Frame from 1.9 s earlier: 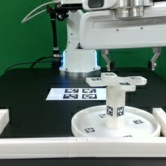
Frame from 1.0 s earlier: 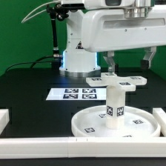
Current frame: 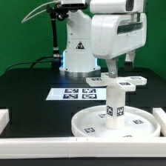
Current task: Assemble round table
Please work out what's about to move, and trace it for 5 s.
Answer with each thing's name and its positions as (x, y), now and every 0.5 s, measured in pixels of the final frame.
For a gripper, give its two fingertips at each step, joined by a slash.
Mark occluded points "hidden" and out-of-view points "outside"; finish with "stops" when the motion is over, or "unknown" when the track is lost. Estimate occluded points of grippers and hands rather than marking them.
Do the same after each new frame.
gripper: (115, 76)/(127, 70) (111, 81)/(123, 74) (109, 84)/(122, 76) (108, 87)/(121, 79) (110, 86)/(119, 81) (108, 86)/(121, 81) (106, 84)/(126, 83) (107, 83)/(127, 84) (108, 83)/(125, 86) (111, 82)/(123, 87) (114, 82)/(121, 87)

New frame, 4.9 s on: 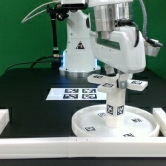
gripper: (113, 82)/(121, 87) (117, 83)/(116, 88) (121, 84)/(113, 89) (127, 71)/(118, 78) (124, 71)/(122, 77) (121, 70)/(138, 75) (117, 72)/(141, 73) (115, 71)/(146, 72) (113, 73)/(143, 71) (112, 78)/(134, 72) (114, 79)/(125, 71)

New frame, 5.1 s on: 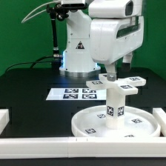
gripper: (114, 79)/(124, 71) (110, 83)/(121, 75) (113, 85)/(124, 76) (111, 88)/(122, 79) (111, 88)/(120, 80) (110, 87)/(120, 81) (107, 86)/(125, 83) (107, 85)/(127, 84) (108, 84)/(127, 86) (110, 83)/(126, 87) (113, 82)/(122, 87)

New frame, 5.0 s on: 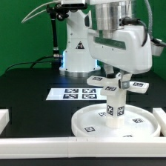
gripper: (113, 82)/(122, 87) (117, 82)/(118, 88) (120, 81)/(115, 87) (121, 82)/(112, 87) (123, 81)/(112, 87) (129, 68)/(118, 74) (125, 69)/(127, 77) (121, 71)/(133, 76) (109, 73)/(136, 75) (106, 75)/(137, 75) (106, 77)/(134, 73)

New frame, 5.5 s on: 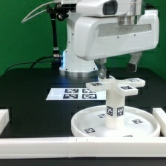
white cross-shaped table base: (116, 85) (116, 85) (116, 85) (115, 85) (113, 84) (110, 84) (110, 84) (112, 84) (112, 84) (115, 84) (117, 84)
white cylindrical table leg: (115, 108) (115, 108) (115, 108) (114, 108) (112, 107) (109, 107) (110, 107) (110, 107) (111, 106) (113, 106) (115, 107)
white round tabletop: (116, 124) (116, 124) (116, 124) (115, 124) (113, 124) (110, 124) (110, 123) (110, 123) (111, 122) (113, 122) (115, 124)
gripper: (107, 78)/(129, 72) (109, 81)/(120, 73) (112, 84)/(121, 76) (109, 88)/(118, 80) (105, 89)/(116, 80) (105, 87)/(113, 82) (103, 85)/(119, 82) (101, 84)/(121, 83) (103, 82)/(123, 84) (107, 82)/(125, 85) (111, 83)/(123, 87)

